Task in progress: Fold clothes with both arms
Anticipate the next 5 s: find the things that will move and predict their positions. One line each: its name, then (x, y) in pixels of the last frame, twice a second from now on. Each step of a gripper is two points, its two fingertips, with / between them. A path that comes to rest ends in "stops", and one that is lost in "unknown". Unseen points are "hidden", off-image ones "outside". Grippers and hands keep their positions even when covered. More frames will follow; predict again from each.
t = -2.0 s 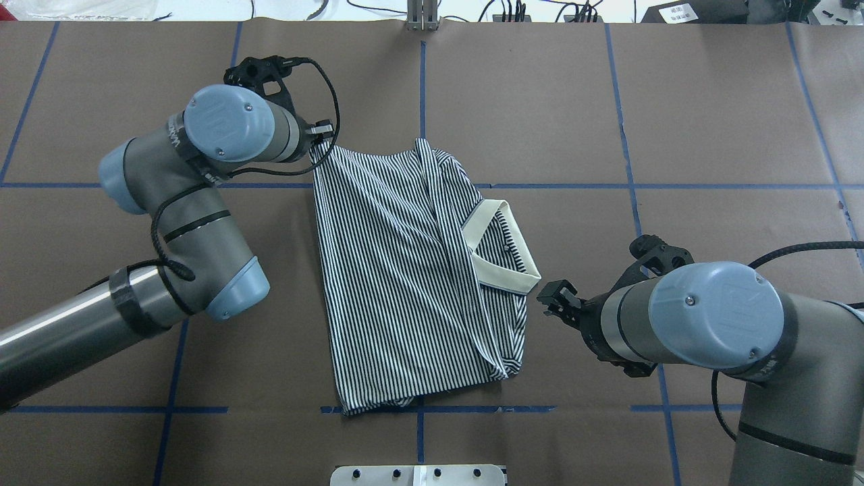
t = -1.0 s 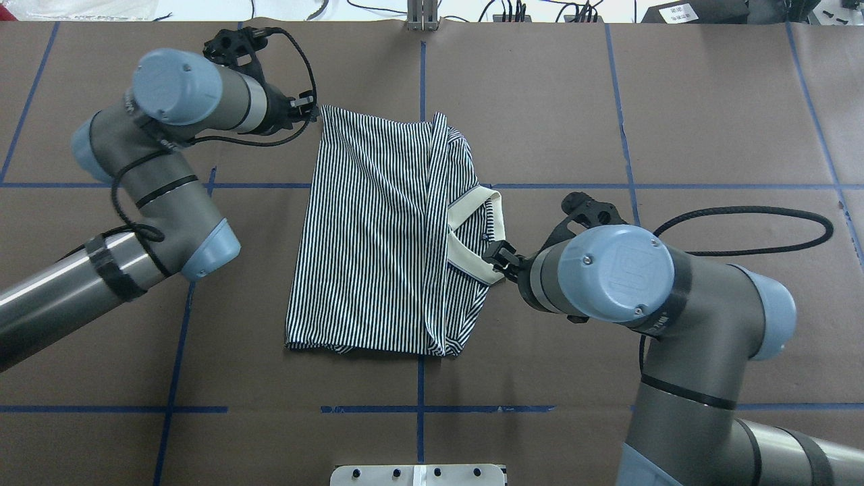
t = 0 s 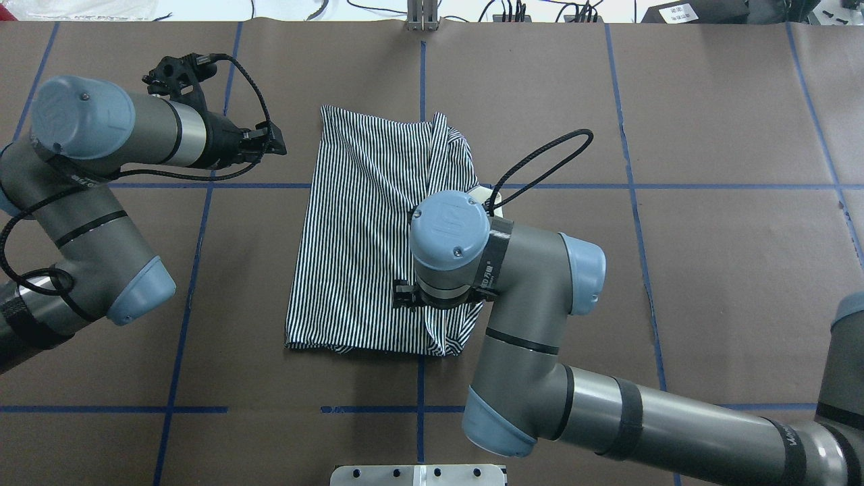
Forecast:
robot's right gripper: (417, 306)/(470, 302) (412, 322)/(464, 317) (426, 333)/(477, 328) (476, 346)/(528, 338) (512, 355)/(565, 342) (465, 328)/(519, 319) (429, 312)/(469, 308) (431, 318)/(455, 315) (446, 319)/(446, 319) (463, 319)/(463, 319) (482, 333)/(483, 333)

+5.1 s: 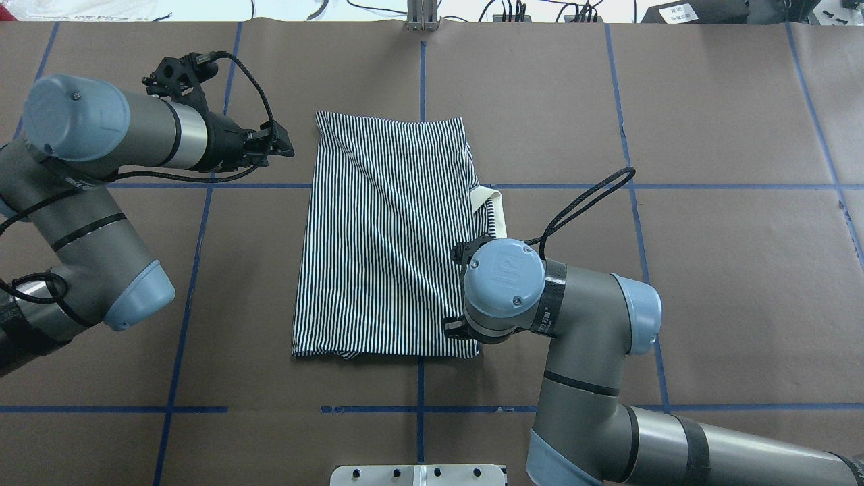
striped shirt with white collar: (393, 239) (393, 239) (393, 239) (393, 239) (393, 239) (393, 239) (393, 239) (393, 239) (393, 239) (394, 241) (404, 253)
robot's right gripper: (481, 335)/(484, 334) (466, 333)/(491, 332) (452, 328)/(474, 342) (445, 323)/(473, 349) (444, 324)/(474, 352) (443, 323)/(479, 357) (446, 326)/(478, 355) (447, 331)/(473, 353) (457, 342)/(460, 344) (458, 343)/(461, 345) (476, 352)/(478, 354)

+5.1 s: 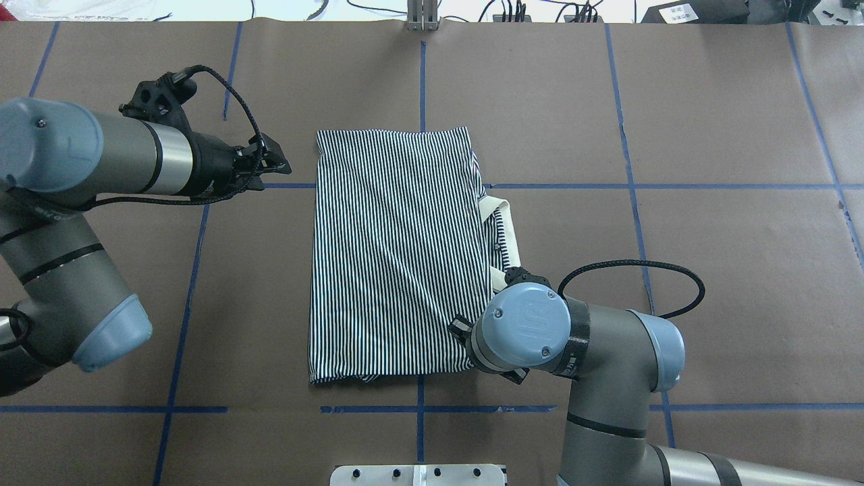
striped shirt with white collar: (406, 257) (409, 261) (410, 263) (410, 263) (410, 263) (410, 263) (411, 267) (414, 274) (419, 263) (425, 252) (422, 239)
robot's left gripper: (265, 186)/(290, 171) (299, 294)/(322, 276) (304, 360)/(328, 345) (307, 376)/(327, 364) (309, 383)/(322, 376) (315, 384)/(325, 378) (322, 380)/(323, 380) (319, 389)/(320, 388) (320, 359)/(321, 359) (323, 250)/(324, 249) (323, 190)/(323, 190)
robot's right gripper: (477, 354)/(480, 356) (481, 361)/(484, 363) (482, 363)/(484, 365) (481, 363)/(484, 365) (481, 363)/(483, 365) (481, 363)/(484, 365) (482, 363)/(484, 365) (496, 376)/(499, 378) (508, 329)/(511, 332) (492, 233)/(495, 235) (467, 173)/(470, 176)

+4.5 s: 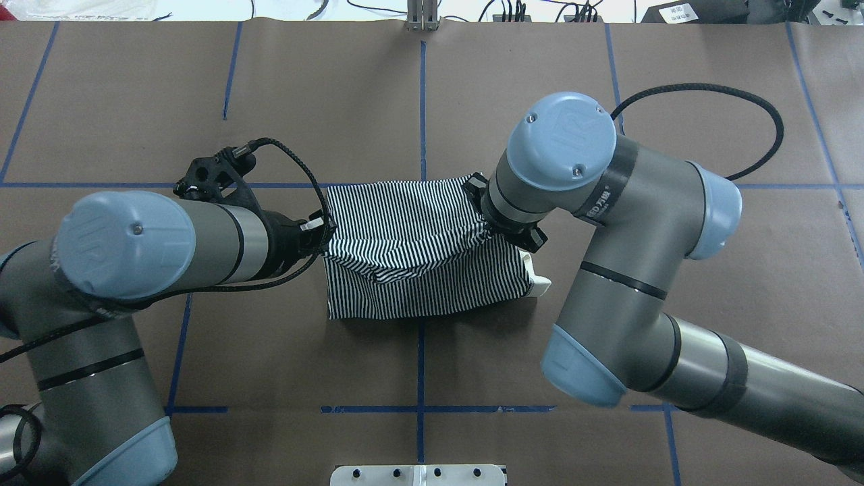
striped shirt with white collar: (425, 251) (421, 238) (419, 228) stops
robot's left gripper: (323, 243)/(323, 242) (323, 185)/(323, 184) (296, 127)/(316, 120) (264, 139)/(285, 132) (156, 140)/(179, 139) outside outside outside outside outside outside
robot's right gripper: (489, 225)/(492, 228) (465, 168)/(469, 172) (468, 103)/(495, 123) (521, 98)/(561, 125) (636, 92)/(679, 116) (798, 116)/(847, 126) outside outside outside outside outside

